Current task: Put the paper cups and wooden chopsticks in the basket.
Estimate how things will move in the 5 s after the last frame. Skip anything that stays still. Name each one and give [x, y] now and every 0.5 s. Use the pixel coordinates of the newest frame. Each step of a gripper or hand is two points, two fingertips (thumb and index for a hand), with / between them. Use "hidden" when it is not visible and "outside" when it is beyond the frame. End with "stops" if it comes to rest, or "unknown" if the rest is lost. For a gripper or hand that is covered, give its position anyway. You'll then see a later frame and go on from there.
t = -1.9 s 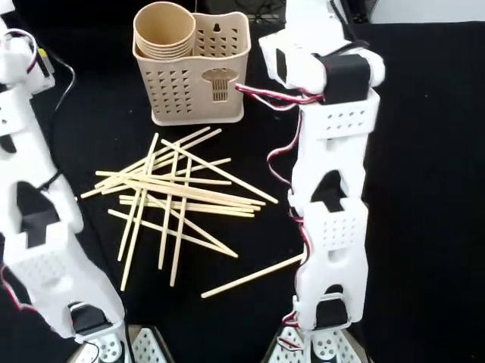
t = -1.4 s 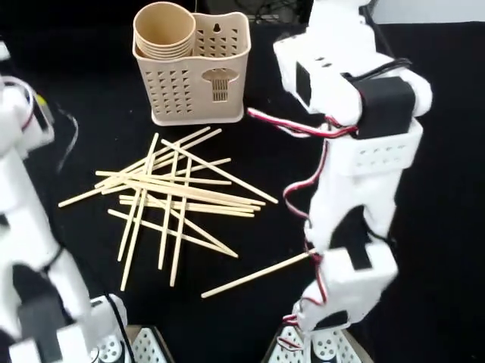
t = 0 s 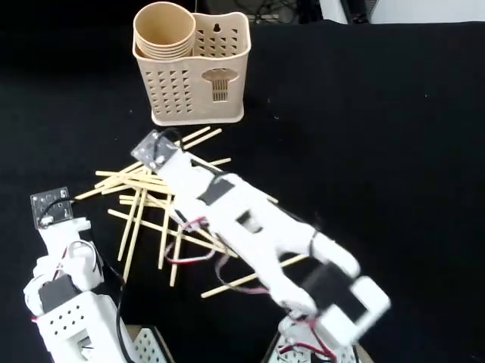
wooden chopstick: [196, 189] [193, 197] [206, 209] [234, 203] [243, 205] [252, 208] [252, 208] [252, 206] stops
wooden chopstick: [138, 197] [133, 203] [88, 220] [73, 225] stops
wooden chopstick: [138, 222] [135, 230] [114, 237] [105, 234] stops
wooden chopstick: [169, 206] [162, 211] [134, 224] [123, 228] stops
wooden chopstick: [181, 222] [181, 224] [208, 208] [242, 208] [251, 202] [259, 196] [270, 198] [289, 197] [285, 196] [282, 195] [273, 196]
wooden chopstick: [164, 178] [180, 152] [167, 155] stops
wooden chopstick: [189, 194] [189, 201] [208, 212] [236, 208] [244, 210] [252, 213] stops
wooden chopstick: [186, 204] [182, 209] [199, 211] stops
wooden chopstick: [186, 209] [186, 210] [202, 217] [208, 219] stops
right gripper: [182, 204]/[199, 185] [176, 212]/[194, 186] [199, 212]/[212, 193] [235, 208]/[244, 197] [239, 204]/[251, 191] [244, 200]/[258, 186] [239, 185]/[255, 170] [280, 163]/[299, 154] [270, 169]/[288, 159] [259, 176]/[278, 164] [246, 183]/[264, 167]

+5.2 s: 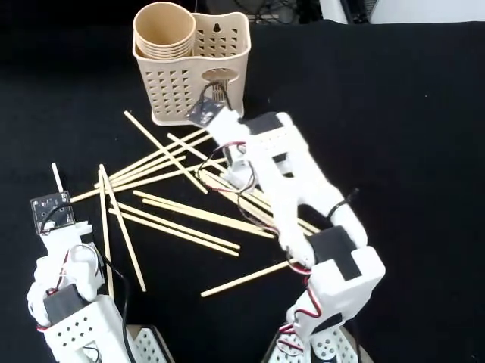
wooden chopstick: [256, 206] [253, 203] [253, 201] [260, 198] [264, 192] [262, 179] [263, 187] [262, 192] [263, 194] [264, 190] [245, 187]
wooden chopstick: [223, 169] [223, 169] [223, 169] [230, 172] [237, 175] [246, 167] [242, 175] [242, 177] [242, 176] [243, 171] [235, 182]
wooden chopstick: [267, 197] [258, 194] [256, 193] [267, 193] [272, 192] [269, 182] [269, 192] [270, 197] [270, 199] [267, 197] [262, 191]
wooden chopstick: [254, 211] [251, 209] [251, 209] [259, 205] [263, 208] [271, 215] stops
right gripper: [239, 185]/[258, 168] [226, 198]/[239, 178] [227, 193]/[236, 180] [247, 191]/[253, 183] [248, 186]/[254, 178] [250, 176]/[256, 169] [252, 188]/[258, 180] [254, 197]/[263, 184] [254, 202]/[266, 186] [253, 201]/[265, 185] [253, 194]/[259, 187]

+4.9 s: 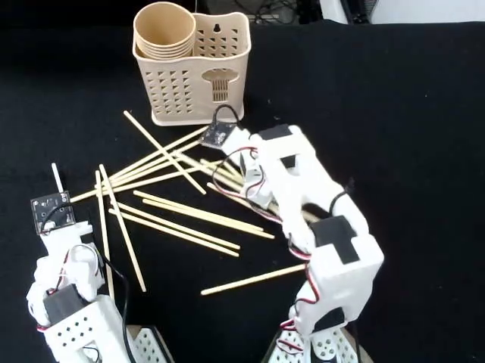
wooden chopstick: [249, 193] [231, 163] [232, 133] [237, 100] [244, 70] [252, 54] hidden hidden hidden [237, 29] [238, 33]
wooden chopstick: [236, 187] [229, 162] [230, 132] [235, 99] [243, 69] [250, 53] hidden hidden hidden [238, 29] [240, 33]
wooden chopstick: [261, 192] [265, 185] [274, 175] [241, 186] [222, 195] stops
right gripper: [253, 197]/[259, 190] [255, 180]/[259, 175] [262, 157]/[267, 151] [264, 130]/[269, 125] [263, 101]/[269, 96] [260, 71]/[266, 68] [255, 45]/[261, 42] [251, 19]/[257, 17] [240, 9]/[246, 8] [240, 9]/[247, 9] [239, 12]/[247, 12]

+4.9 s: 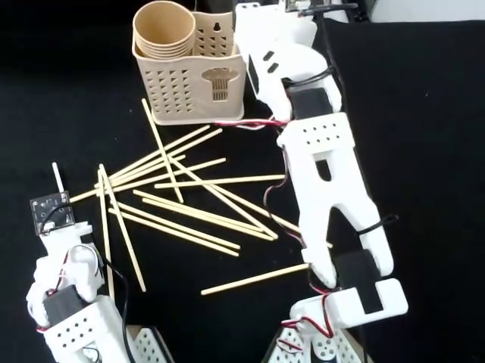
wooden chopstick: [238, 32] [240, 36] [237, 40] [216, 47] [214, 92] stops
wooden chopstick: [239, 32] [241, 36] [243, 39] [244, 44] [237, 62] stops
left gripper: [71, 245]/[83, 242] [71, 245]/[83, 242] [71, 245]/[83, 242] [71, 245]/[83, 242] [71, 245]/[83, 242] [71, 245]/[83, 242] [71, 245]/[83, 242] [71, 245]/[83, 242] [68, 232]/[80, 229] [49, 169]/[62, 166] [30, 105]/[44, 102]
right gripper: [239, 11]/[246, 11] [239, 18]/[248, 19] [239, 27]/[250, 27] [236, 41]/[256, 36] [236, 41]/[259, 36] [243, 26]/[265, 24] [234, 67]/[256, 59] [235, 109]/[254, 100] [243, 136]/[261, 128] [280, 108]/[299, 104] [318, 79]/[336, 79]

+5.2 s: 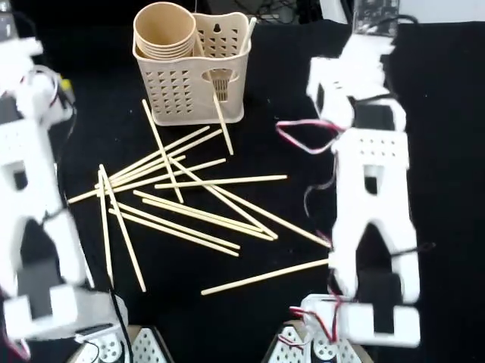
wooden chopstick: [214, 92] [214, 92] [214, 92] [216, 92] [221, 89] [222, 88] [223, 88] [223, 88] [222, 88] [220, 89] [218, 90]
wooden chopstick: [237, 62] [237, 62] [233, 62] [234, 63] [235, 65] [234, 63] [235, 64] [235, 64] [231, 66] [227, 71] [217, 73]
left gripper: [23, 79]/[36, 76] [74, 51]/[86, 49] [83, 62]/[95, 60] [106, 63]/[118, 61] [111, 66]/[123, 65] [111, 65]/[123, 64] [112, 65]/[124, 64] [112, 65]/[124, 64] [120, 87]/[132, 85] stops
right gripper: [333, 68]/[352, 70] [327, 42]/[344, 44] [265, 30]/[282, 29] [266, 31]/[282, 30] [266, 36]/[283, 34] [266, 34]/[282, 33] [271, 39]/[288, 37] [289, 66]/[304, 65] [274, 83]/[289, 81] [271, 87]/[286, 85] [275, 76]/[290, 73]
hand on the left: outside [56, 361]/[39, 352] [95, 358]/[82, 348] [130, 361]/[120, 356] outside outside outside outside outside outside outside
hand on the right: outside [364, 361]/[352, 351] [259, 361]/[240, 339] [254, 361]/[235, 358] [254, 361]/[234, 361] [256, 361]/[237, 361] outside [274, 354]/[261, 322] [249, 361]/[231, 349] [269, 361]/[255, 361] [296, 361]/[280, 361]

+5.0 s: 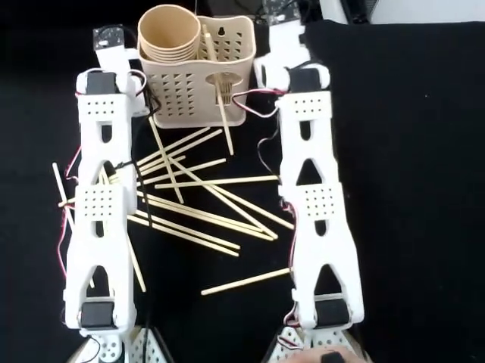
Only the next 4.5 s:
wooden chopstick: [223, 198] [223, 198] [223, 198] [223, 198] [223, 198] [223, 198] [223, 198] [223, 198] [222, 207] [225, 211]
wooden chopstick: [163, 151] [163, 151] [163, 151] [163, 151] [163, 151] [163, 151] [163, 151] [163, 151] [154, 155] [149, 158]
wooden chopstick: [270, 216] [270, 216] [270, 216] [270, 216] [270, 216] [270, 216] hidden hidden hidden [309, 229]
wooden chopstick: [199, 211] [199, 211] [199, 211] [199, 211] [199, 211] [199, 211] [199, 211] [196, 210] [199, 209] [241, 211]
left gripper: [118, 89]/[130, 88] [97, 72]/[109, 70] [36, 57]/[48, 54] [20, 84]/[33, 80] [37, 157]/[50, 153] [69, 214]/[81, 212] [87, 233]/[99, 232] [92, 238]/[105, 237] stops
right gripper: [275, 76]/[290, 73] [290, 43]/[305, 42] [322, 12]/[337, 12] [331, 26]/[346, 27] [310, 89]/[326, 84] [266, 178]/[280, 165] [238, 224]/[253, 206] [228, 228]/[243, 206] [230, 223]/[240, 207] [263, 218]/[268, 210]

